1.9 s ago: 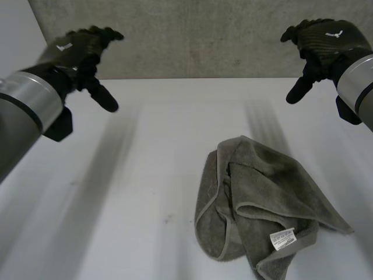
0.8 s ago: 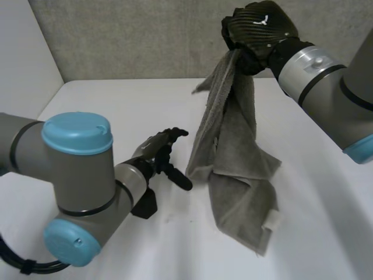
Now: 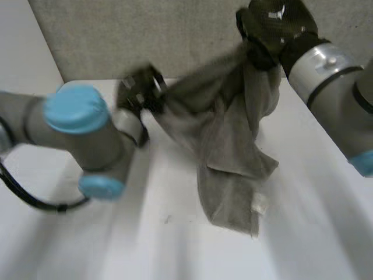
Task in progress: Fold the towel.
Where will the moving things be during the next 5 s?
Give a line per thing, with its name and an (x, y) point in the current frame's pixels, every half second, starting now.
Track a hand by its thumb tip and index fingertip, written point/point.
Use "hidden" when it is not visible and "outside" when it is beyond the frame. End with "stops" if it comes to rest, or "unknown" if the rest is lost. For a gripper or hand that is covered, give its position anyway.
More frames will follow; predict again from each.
gray towel: (226, 131) (185, 108) (176, 156) (190, 152) (203, 149) (189, 170) (190, 88) (200, 103) (201, 148) (201, 156) (201, 154)
left robot hand: (161, 108)/(163, 89) (117, 73)/(124, 47) (133, 183)/(142, 153) (132, 177)/(139, 153) (122, 162)/(127, 143) (103, 173)/(112, 155) outside (117, 137)/(123, 116) (100, 157)/(110, 131) (94, 176)/(105, 150) (93, 181)/(104, 155)
right robot hand: (251, 55)/(242, 36) (234, 79)/(221, 52) (233, 190)/(213, 169) (243, 160)/(229, 139) (256, 135)/(247, 115) (272, 187)/(254, 169) outside (261, 167)/(247, 148) (278, 166)/(256, 124) (263, 166)/(234, 132) (255, 159)/(234, 138)

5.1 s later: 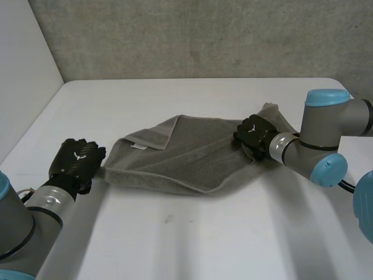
gray towel: (201, 153) (201, 143) (205, 157) (208, 172) (210, 178) (210, 180) (210, 181) (210, 181) (207, 162) (192, 69) (186, 93)
left robot hand: (93, 181)/(104, 156) (82, 163)/(93, 135) (82, 167)/(94, 140) (83, 172)/(95, 144) (84, 174)/(96, 147) (86, 176)/(99, 149) (87, 178)/(101, 151) (88, 179)/(101, 152) (88, 180)/(101, 153) outside (91, 157)/(100, 132)
right robot hand: (255, 157)/(235, 138) (276, 121)/(264, 103) (287, 153)/(271, 132) (299, 185)/(278, 161) (299, 195)/(276, 169) (293, 190)/(269, 165) (290, 187)/(265, 163) (297, 192)/(274, 170) (302, 195)/(282, 176) outside (282, 164)/(268, 145)

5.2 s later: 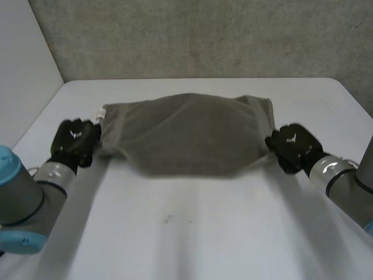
gray towel: (186, 134) (188, 142) (189, 140) (190, 137) (195, 145) (195, 145) (193, 142) (192, 140) (193, 146) stops
left robot hand: (91, 157)/(100, 132) (82, 166)/(91, 142) (82, 166)/(91, 142) (82, 166)/(91, 142) (83, 167)/(91, 142) (80, 163)/(89, 139) (80, 163)/(89, 138) (80, 163)/(88, 138) (77, 161)/(86, 134) (76, 162)/(86, 136) (79, 163)/(88, 138)
right robot hand: (282, 164)/(268, 145) (288, 184)/(277, 163) (314, 176)/(300, 142) (339, 169)/(322, 122) (323, 181)/(305, 135) (259, 192)/(245, 152) (276, 180)/(267, 148) (285, 174)/(280, 163) (286, 185)/(279, 169) (283, 193)/(276, 174) (289, 180)/(285, 160)

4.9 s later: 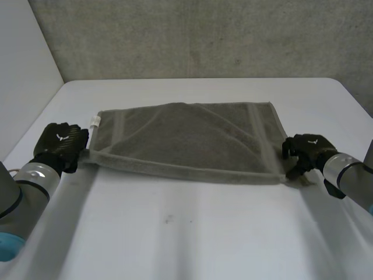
gray towel: (194, 145) (194, 148) (194, 148) (190, 147) (190, 152) (191, 158) (191, 164) (191, 165) (188, 166) (193, 174) (204, 175)
left robot hand: (79, 163)/(87, 138) (80, 164)/(90, 139) (82, 166)/(91, 141) (79, 170)/(89, 145) (81, 164)/(91, 141) (85, 156)/(95, 134) (88, 150)/(99, 130) (91, 156)/(103, 136) (93, 164)/(104, 143) (88, 182)/(100, 161) (84, 158)/(97, 136)
right robot hand: (288, 177)/(285, 157) (293, 192)/(285, 174) (292, 187)/(286, 171) (303, 173)/(293, 162) (299, 183)/(286, 164) (292, 198)/(275, 168) (291, 210)/(272, 173) (309, 203)/(293, 174) (305, 184)/(294, 167) (329, 192)/(317, 178) (336, 187)/(322, 171)

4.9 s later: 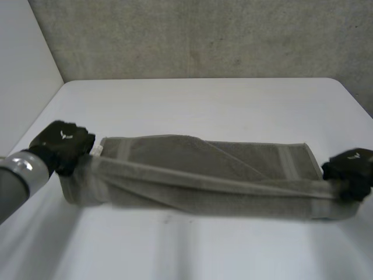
gray towel: (204, 178) (206, 165) (207, 164) (220, 166) (252, 171) (252, 171) (221, 174) (221, 174) (210, 175) (195, 176) (195, 176)
left robot hand: (79, 164)/(93, 142) (105, 132)/(114, 116) (104, 138)/(125, 101) (96, 135)/(121, 85) (94, 141)/(116, 88) (90, 144)/(110, 88) (99, 145)/(120, 88) (160, 182)/(182, 130) (147, 177)/(167, 124) (115, 163)/(132, 106) (109, 144)/(122, 81)
right robot hand: (342, 195)/(326, 178) (314, 157)/(304, 145) (318, 159)/(303, 121) (323, 152)/(311, 106) outside (263, 133)/(244, 104) (175, 201)/(154, 182) (264, 200)/(253, 179) (237, 200)/(222, 168) (182, 200)/(159, 156) (227, 157)/(213, 104)

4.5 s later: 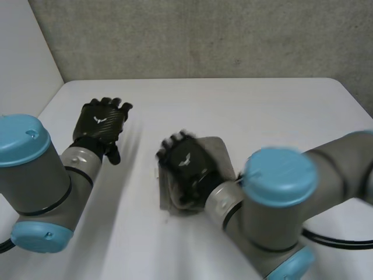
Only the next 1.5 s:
left robot hand: (115, 163)/(132, 106) (109, 144)/(122, 81) (103, 126)/(112, 57) (97, 107)/(102, 33)
right robot hand: (182, 200)/(159, 156) (227, 157)/(213, 104) (273, 115)/(267, 52) (318, 72)/(322, 0)

